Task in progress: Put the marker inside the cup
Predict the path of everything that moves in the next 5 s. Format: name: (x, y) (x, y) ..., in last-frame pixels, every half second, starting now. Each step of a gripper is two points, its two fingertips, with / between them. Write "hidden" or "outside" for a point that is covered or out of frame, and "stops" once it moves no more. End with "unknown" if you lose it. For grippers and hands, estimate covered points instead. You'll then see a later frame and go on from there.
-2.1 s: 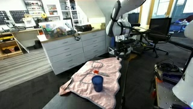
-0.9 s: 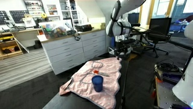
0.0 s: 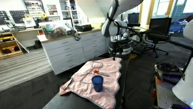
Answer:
gripper: (121, 57)/(115, 60) (118, 59)/(112, 62) (114, 59)/(110, 63) (111, 61)/(107, 65) (109, 62)/(104, 66) (105, 62)/(100, 66) (101, 65)/(98, 69) (100, 67)/(98, 73) (100, 69)/(98, 75) stops

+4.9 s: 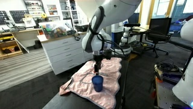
marker with red cap: (101, 74) (101, 74) (101, 74) (101, 74) (101, 74) (101, 74) (101, 74) (101, 73) (101, 73) (100, 73) (97, 70)
gripper: (100, 69)/(98, 74) (98, 68)/(95, 74) (98, 68)/(95, 75) (99, 64)/(95, 70) (101, 65)/(96, 71) (101, 66)/(95, 72) (102, 67)/(97, 73) (101, 70)/(99, 73) (101, 71)/(100, 72) (100, 71)/(98, 72) (97, 69)/(96, 70)

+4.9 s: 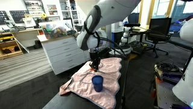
marker with red cap: (98, 71) (95, 67) (92, 64) (90, 61) (89, 58) (89, 57) (88, 56) (87, 55) (86, 53) (85, 52) (84, 51)
gripper: (98, 70)/(96, 71) (95, 66)/(94, 67) (92, 62)/(91, 63) (90, 59)/(89, 60) (89, 57)/(88, 58) (89, 55)/(88, 56) (88, 54)/(87, 56) (86, 53)/(85, 54) (85, 51)/(84, 53) (84, 51)/(83, 52) (84, 51)/(83, 53)

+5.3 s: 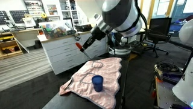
marker with red cap: (84, 51) (85, 49) (87, 49) (88, 51) (86, 54) (86, 57) (87, 59) (89, 62) (90, 66) (91, 68) (92, 71)
gripper: (83, 49)/(82, 51) (85, 47)/(84, 48) (86, 48)/(86, 49) (87, 50)/(87, 51) (85, 53)/(85, 54) (85, 55)/(85, 56) (86, 58)/(86, 59) (88, 61)/(88, 62) (89, 64)/(89, 65) (90, 67)/(90, 68) (90, 70)/(91, 71)

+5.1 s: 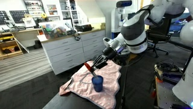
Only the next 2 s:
marker with red cap: (92, 71) (93, 74) (94, 81) (95, 83) (95, 83)
gripper: (90, 70)/(91, 71) (91, 73)/(92, 74) (89, 70)/(91, 74) (88, 66)/(92, 72) (88, 65)/(90, 69)

